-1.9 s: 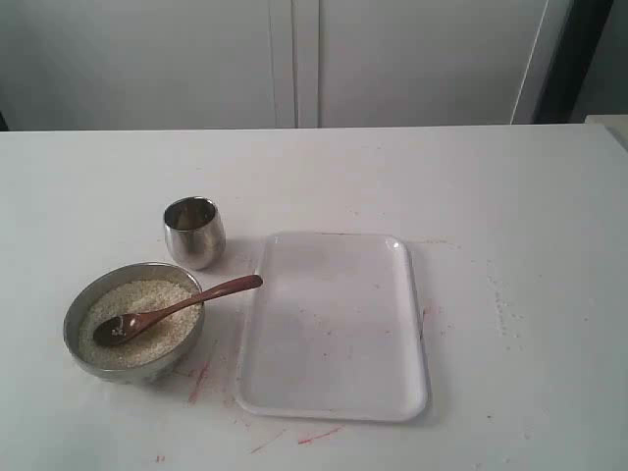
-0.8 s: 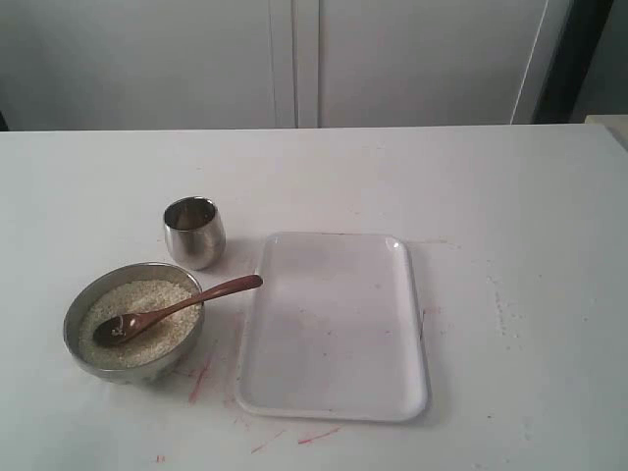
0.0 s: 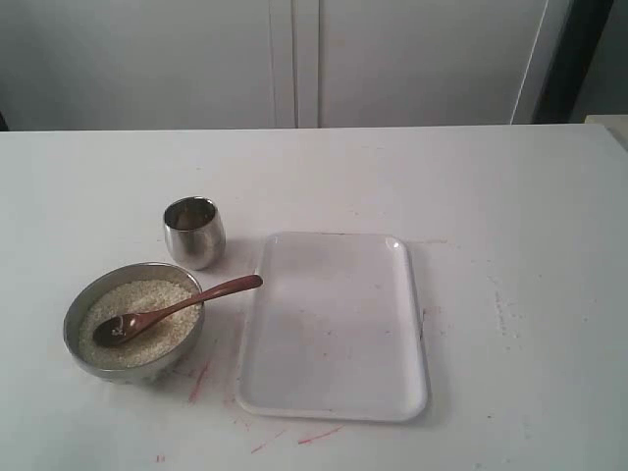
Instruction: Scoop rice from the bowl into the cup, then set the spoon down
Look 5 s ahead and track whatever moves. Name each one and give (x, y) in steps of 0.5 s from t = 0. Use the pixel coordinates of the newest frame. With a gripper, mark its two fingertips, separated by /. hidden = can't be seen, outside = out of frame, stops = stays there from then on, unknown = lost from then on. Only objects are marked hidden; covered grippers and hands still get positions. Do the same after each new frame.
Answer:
robot's right gripper: outside outside outside outside outside outside outside outside outside (342, 32)/(342, 32) (242, 188)/(242, 188)

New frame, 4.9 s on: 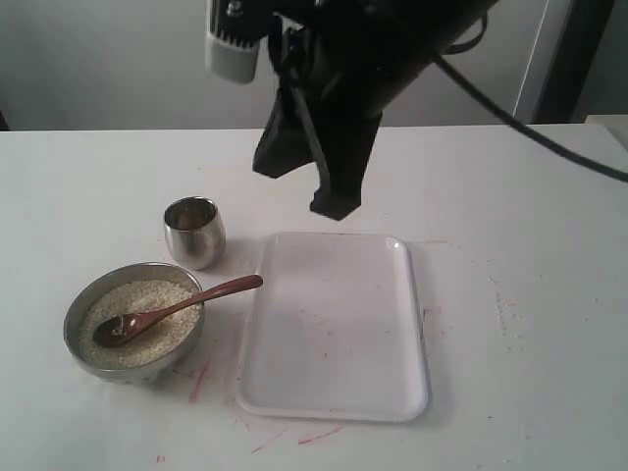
robot's right gripper: (261, 171)/(261, 171) (185, 239)/(185, 239) (201, 274)/(199, 268) (200, 288)/(191, 235) (207, 313)/(199, 261) (210, 323)/(203, 272) (217, 324)/(210, 282) (219, 317)/(213, 286) (224, 317)/(219, 291) (225, 312)/(221, 293) (226, 309)/(222, 295)

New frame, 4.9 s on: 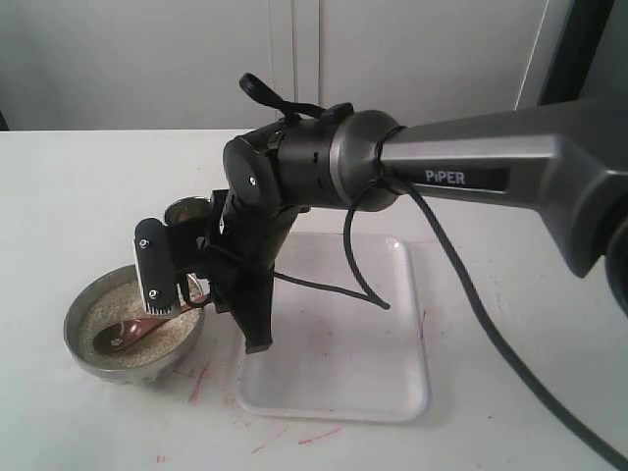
brown wooden spoon: (172, 314) (181, 271) hidden hidden hidden hidden hidden hidden hidden hidden hidden
robot's right gripper: (225, 309)/(222, 295) (239, 266)/(234, 251) (230, 236)/(221, 222) (229, 215)/(218, 201) (225, 225)/(215, 211) (229, 255)/(219, 242) (225, 278)/(219, 263) (229, 306)/(226, 289) (234, 316)/(234, 298) (234, 332)/(236, 314) (229, 325)/(233, 308)

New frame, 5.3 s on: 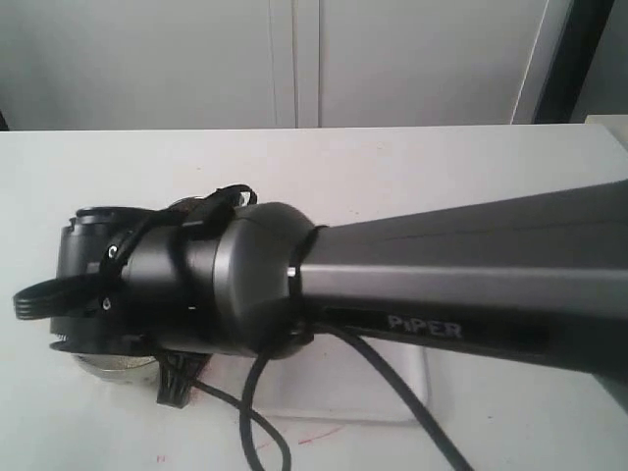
robot's right gripper: (222, 304)/(227, 287) (247, 250)/(254, 233) (284, 220)/(291, 204) (274, 191)/(278, 175) (270, 197)/(272, 181) (273, 203)/(275, 188) (278, 191)/(279, 176) (281, 184)/(280, 170) (278, 169)/(275, 155) (278, 162)/(271, 149) (279, 146)/(271, 134)

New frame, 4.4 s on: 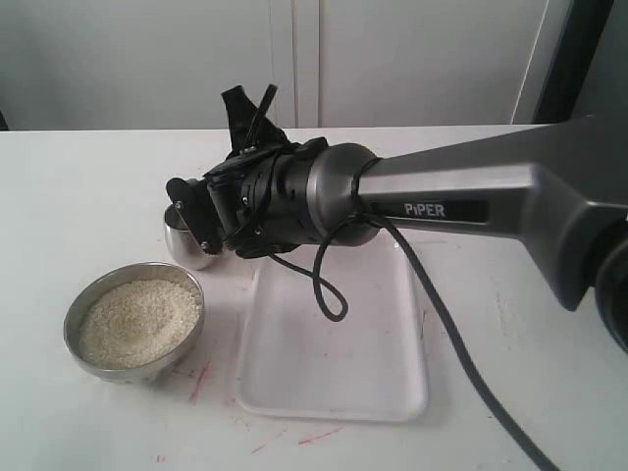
brown wooden spoon: hidden hidden (241, 134) hidden hidden hidden hidden (351, 134) (353, 239) (335, 269) (327, 297)
robot's right gripper: (278, 163)/(272, 150) (279, 149)/(272, 137) (275, 125)/(267, 113) (283, 134)/(276, 120) (277, 170)/(286, 157) (266, 142)/(283, 134) (344, 150)/(364, 142) (389, 206)/(410, 198) (359, 294)/(379, 291) (320, 309)/(338, 312) (315, 346)/(332, 350)

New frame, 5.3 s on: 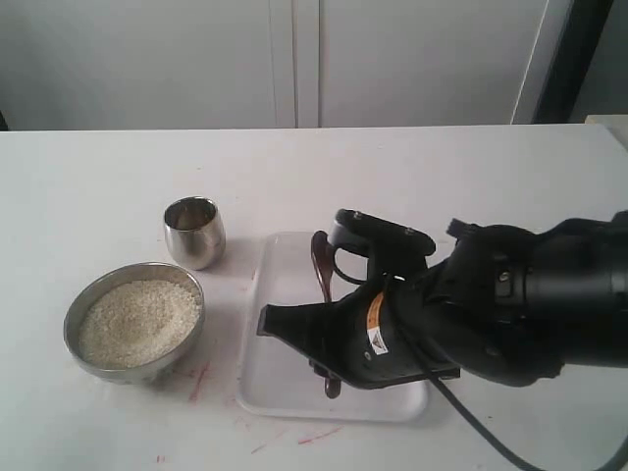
brown wooden spoon: (327, 313) (335, 318) (334, 318) (330, 314) (337, 310) (335, 319) (333, 329) (330, 335) (328, 341) stops
robot's right gripper: (315, 355)/(332, 359) (327, 352)/(343, 356) (319, 359)/(335, 362) (317, 356)/(333, 359) (324, 350)/(340, 354) (329, 374)/(345, 378) (322, 369)/(338, 372) (322, 368)/(338, 373) (313, 366)/(347, 375) (296, 343)/(331, 352) (292, 294)/(324, 301)

